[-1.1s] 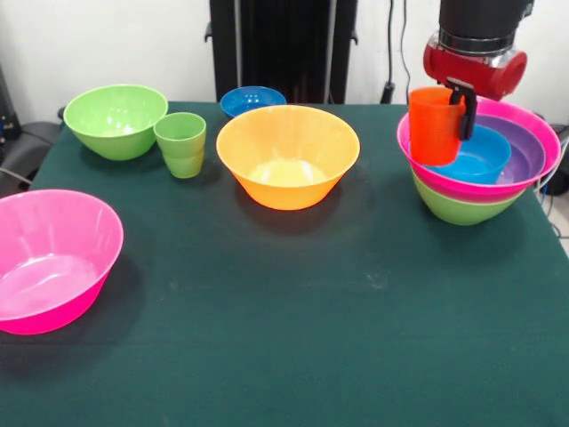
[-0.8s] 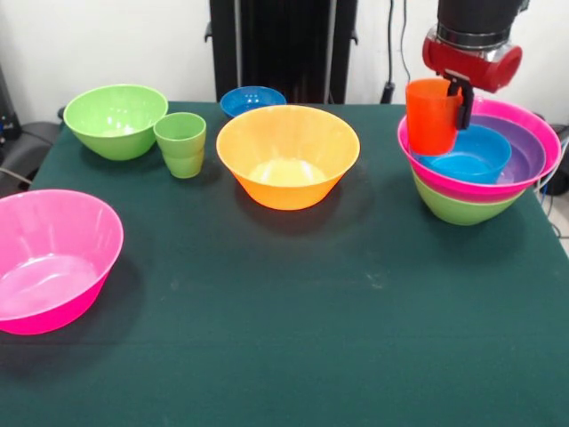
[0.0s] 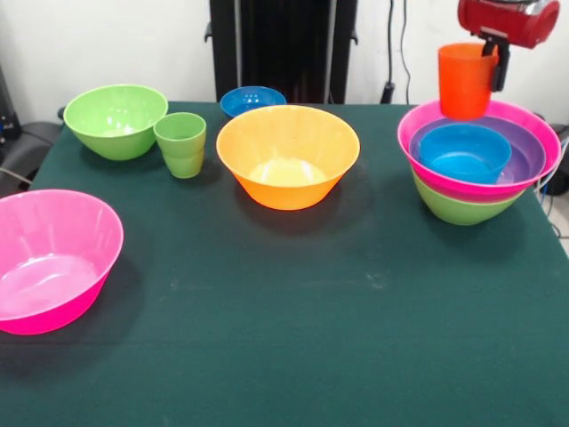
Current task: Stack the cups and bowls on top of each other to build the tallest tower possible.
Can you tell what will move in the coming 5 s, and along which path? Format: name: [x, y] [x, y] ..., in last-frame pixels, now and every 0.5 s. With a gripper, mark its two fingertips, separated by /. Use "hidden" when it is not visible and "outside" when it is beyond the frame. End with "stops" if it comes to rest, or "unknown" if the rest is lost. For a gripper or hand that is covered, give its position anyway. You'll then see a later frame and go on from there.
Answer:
orange cup: [467, 81] [470, 77] [447, 94] [430, 111] [432, 119] [439, 114] [454, 93] [457, 88] [450, 96] [440, 110] [439, 119]
light blue bowl: [464, 155] [464, 155] [464, 155] [459, 153] [456, 151] [457, 153] [463, 157] [463, 157] [461, 156] [455, 151] [454, 148]
gripper: [491, 91]/[491, 91] [496, 88]/[496, 88] [473, 104]/[473, 104] [449, 123]/[449, 123] [451, 133]/[451, 133] [460, 127]/[460, 127] [475, 107]/[475, 107] [481, 99]/[481, 99] [473, 107]/[473, 107] [459, 124]/[459, 124] [465, 137]/[465, 137]

